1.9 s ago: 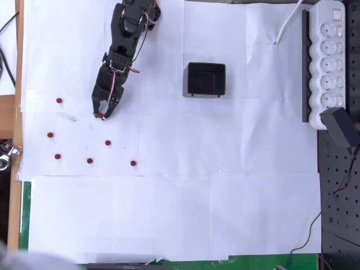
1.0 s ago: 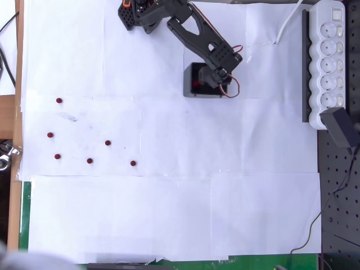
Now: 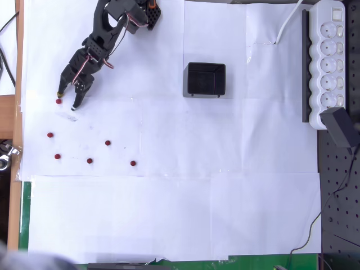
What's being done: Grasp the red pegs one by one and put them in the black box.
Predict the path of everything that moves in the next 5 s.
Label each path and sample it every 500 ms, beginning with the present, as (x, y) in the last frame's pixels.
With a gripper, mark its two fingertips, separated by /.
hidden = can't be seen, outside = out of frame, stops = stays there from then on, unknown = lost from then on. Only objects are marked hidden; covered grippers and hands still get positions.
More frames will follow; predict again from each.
red peg: (58, 101) (58, 100) (61, 101) (102, 117) hidden hidden (195, 79) (195, 79) (195, 79) (195, 79) hidden
red peg: (107, 143) (107, 143) (107, 143) (107, 143) (107, 143) (108, 143) (109, 144) (133, 130) (172, 106) (211, 82) hidden
black robot gripper: (59, 96)/(74, 109) (56, 97)/(66, 106) (58, 100)/(64, 104) (124, 108)/(133, 109) (188, 87)/(203, 84) (167, 104)/(182, 103) (124, 131)/(138, 134) (129, 127)/(143, 131) (168, 104)/(179, 106) (206, 82)/(215, 80) (194, 82)/(211, 80)

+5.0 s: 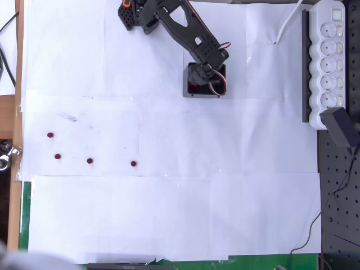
red peg: (50, 135) (50, 135) (50, 135) (50, 135) (50, 135) hidden hidden (191, 87) stops
black robot gripper: (194, 82)/(211, 80) (137, 101)/(153, 104) (80, 119)/(94, 128) (46, 131)/(58, 141) (62, 128)/(74, 135) (102, 117)/(117, 121) (142, 107)/(160, 107) (128, 123)/(148, 124) (115, 146)/(135, 148) (124, 161)/(143, 162) (130, 165)/(141, 165)

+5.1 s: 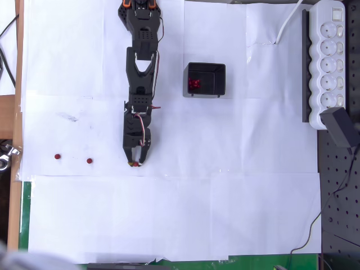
red peg: (196, 82) hidden (196, 84) (195, 90) stops
red peg: (136, 164) (187, 101) hidden (199, 89) (199, 89) (199, 89) (199, 89) (199, 89) (199, 89) (199, 89) hidden
red peg: (89, 161) (89, 161) (89, 161) (89, 161) (89, 161) (89, 161) (89, 161) (112, 147) (147, 128) hidden hidden
black robot gripper: (132, 165)/(139, 165) (183, 101)/(191, 100) (204, 84)/(214, 81) (156, 98)/(172, 97) (87, 127)/(101, 132) (88, 149)/(101, 154) (85, 158)/(96, 162) (108, 147)/(116, 149) (161, 115)/(169, 114) (205, 82)/(213, 80) (197, 87)/(211, 83)

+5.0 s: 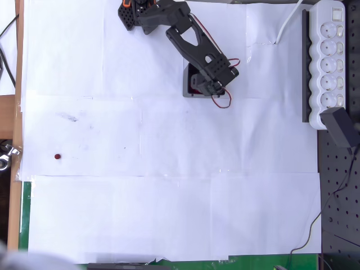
red peg: (57, 156) (57, 156) (57, 156) (57, 156) (57, 156) (57, 156) (57, 156) (60, 155) (65, 151) (141, 117) (201, 84)
black robot gripper: (197, 87)/(211, 83) (165, 105)/(184, 103) (87, 129)/(103, 135) (64, 145)/(79, 153) (57, 148)/(72, 157) (52, 152)/(66, 161) (51, 154)/(65, 163) (54, 152)/(66, 160) (61, 150)/(70, 154) (137, 117)/(145, 117) (197, 83)/(207, 82)

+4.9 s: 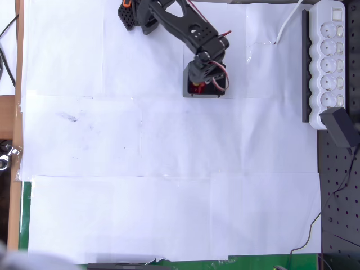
black robot gripper: (196, 84)/(206, 82) (199, 82)/(208, 79) (200, 87)/(217, 83) (158, 79)/(169, 77) (133, 70)/(140, 70) (134, 63)/(140, 64) stops

